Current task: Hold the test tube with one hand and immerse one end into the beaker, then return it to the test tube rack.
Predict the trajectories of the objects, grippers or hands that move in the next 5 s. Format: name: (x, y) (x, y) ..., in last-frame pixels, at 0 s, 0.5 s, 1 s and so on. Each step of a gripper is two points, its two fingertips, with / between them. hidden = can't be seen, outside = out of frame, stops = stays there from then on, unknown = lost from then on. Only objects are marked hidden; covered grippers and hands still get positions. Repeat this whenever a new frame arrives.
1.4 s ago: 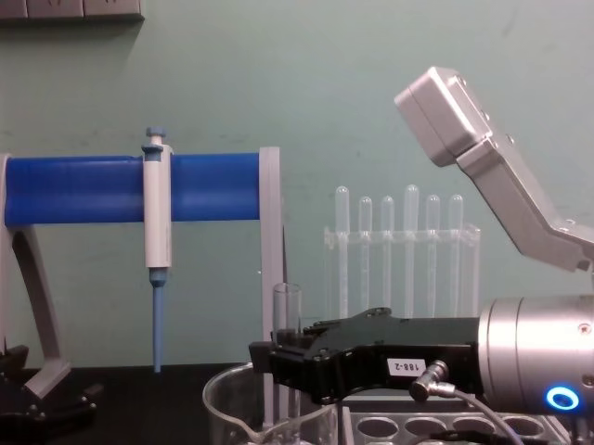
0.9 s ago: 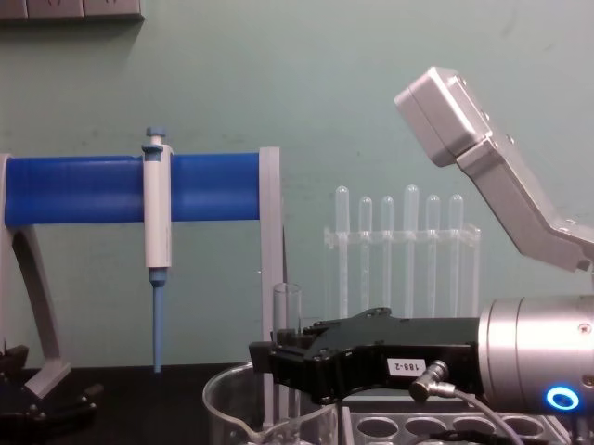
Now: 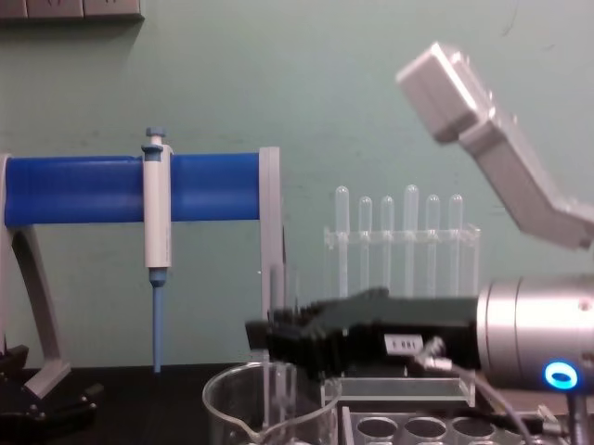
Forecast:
glass test tube with liquid: (280, 384) (271, 277) (336, 189) (415, 255) (446, 302) (445, 331) (447, 359) (448, 383) (447, 391) (448, 409) (448, 421)
robot's right gripper: (257, 332)/(273, 321) (250, 223)/(266, 216) (323, 132)/(339, 126) (414, 206)/(427, 198) (428, 251)/(442, 243) (424, 275)/(437, 266) (422, 306)/(436, 296) (424, 333)/(437, 324) (424, 342)/(437, 332) (418, 343)/(439, 328) (405, 326)/(452, 296)

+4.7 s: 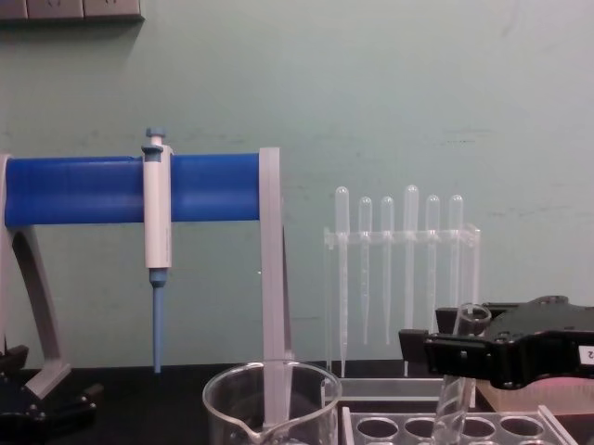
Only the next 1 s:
robot's right gripper: (411, 347)/(442, 324) (413, 255)/(474, 230) (493, 187)/(576, 175)

